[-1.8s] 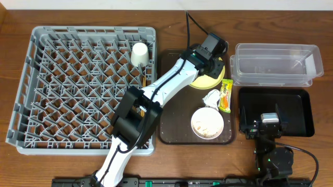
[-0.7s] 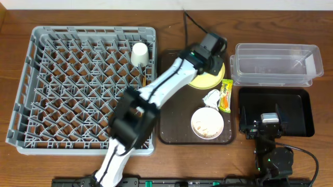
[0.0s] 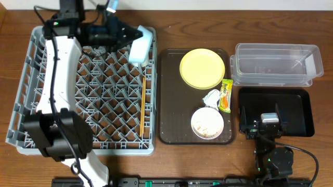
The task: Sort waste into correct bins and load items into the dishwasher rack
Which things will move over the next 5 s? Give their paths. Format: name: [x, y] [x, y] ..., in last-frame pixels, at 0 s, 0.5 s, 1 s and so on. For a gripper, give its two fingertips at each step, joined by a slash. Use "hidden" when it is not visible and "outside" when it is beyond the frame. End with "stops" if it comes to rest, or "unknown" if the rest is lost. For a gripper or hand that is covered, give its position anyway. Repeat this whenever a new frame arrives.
light blue bowl: [141, 45] [140, 69] [139, 70] [135, 70] [141, 68] [143, 68] [137, 74] stops
robot's left gripper: [141, 35]/[142, 35] [138, 58]/[138, 58] [136, 60]/[136, 60] [131, 59]/[131, 59] [134, 57]/[134, 57] [143, 52]/[143, 52] [134, 58]/[134, 51] [114, 51]/[116, 42] [125, 72]/[139, 67] [173, 100]/[189, 103] [179, 97]/[198, 100]

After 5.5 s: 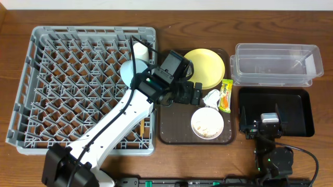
yellow plate: [202, 69] [202, 69] [202, 69] [196, 61] [181, 43] [166, 24] [145, 19] [114, 32] [92, 45] [102, 54] [112, 63]
robot's left gripper: [178, 92]/[202, 95] [184, 73]/[198, 75] [180, 52]/[192, 53] [181, 61]/[192, 61] [183, 66]/[185, 66] [177, 37]/[178, 37] [94, 17]/[95, 17] [67, 30]/[68, 30] [81, 35]/[82, 36] [99, 35]/[113, 42] [91, 33]/[117, 38]

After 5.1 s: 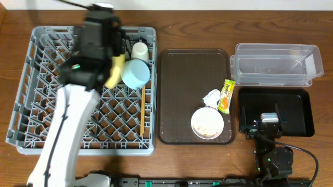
crumpled white napkin: [212, 99] [212, 99] [212, 99] [212, 99] [212, 99] [212, 99] [212, 99] [212, 99] [212, 98] [211, 97] [205, 95]
yellow-green snack wrapper: [226, 97] [226, 97] [226, 97] [226, 97] [226, 97] [226, 97] [226, 97] [226, 97] [226, 96] [225, 92] [222, 90]
robot's left gripper: [85, 30]/[114, 32] [44, 50]/[64, 34] [32, 56]/[50, 38] stops
robot's right gripper: [244, 107]/[274, 105] [244, 107]/[274, 105] [243, 107]/[273, 105] [246, 105]/[277, 102] [241, 89]/[272, 87] [219, 89]/[223, 91] [212, 91]/[219, 93] [216, 97]/[222, 98] [216, 101]/[219, 102] [220, 90]/[220, 90] [211, 88]/[213, 89]

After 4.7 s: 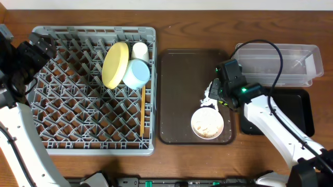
crumpled white napkin: [210, 96] [201, 95] [201, 97] [201, 97] [201, 97] [201, 97] [198, 84] [194, 61] hidden hidden hidden
robot's right gripper: [219, 90]/[219, 90] [203, 88]/[216, 90] [193, 83]/[208, 84] [193, 88]/[208, 89] [191, 92]/[207, 92] [192, 95]/[208, 94] [193, 92]/[193, 92] [214, 63]/[214, 63] [253, 60]/[253, 60] [269, 55]/[269, 55] [256, 55]/[275, 63]

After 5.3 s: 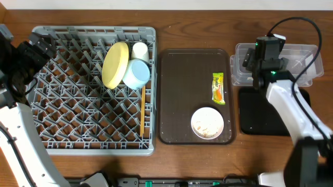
yellow-green snack wrapper: [219, 88] [219, 88] [219, 88] hidden [208, 90] [208, 91] [208, 92] [208, 92] hidden hidden hidden
robot's right gripper: [255, 55]/[278, 62] [200, 83]/[225, 82] [196, 91]/[220, 90] [197, 96]/[220, 95] [207, 94]/[207, 94] [207, 83]/[207, 83] [201, 89]/[227, 88] [199, 98]/[223, 99] [206, 100]/[214, 100] [217, 79]/[217, 79] [276, 107]/[276, 107]

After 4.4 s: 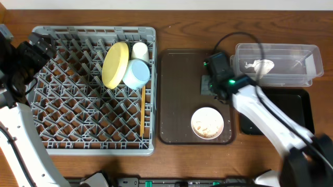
robot's left gripper: [32, 57]/[50, 38] [32, 57]/[50, 38] [32, 57]/[50, 38] [32, 57]/[50, 38] [32, 57]/[50, 38] [32, 57]/[50, 38] [32, 57]/[50, 38] [32, 57]/[50, 38] [51, 60]/[62, 39] [105, 91]/[113, 68] [136, 115]/[161, 107]
robot's right gripper: [211, 83]/[211, 83] [267, 102]/[267, 102] [281, 121]/[281, 121] [274, 126]/[274, 126] [272, 115]/[273, 118] [265, 107]/[281, 128] [271, 100]/[288, 121] stops

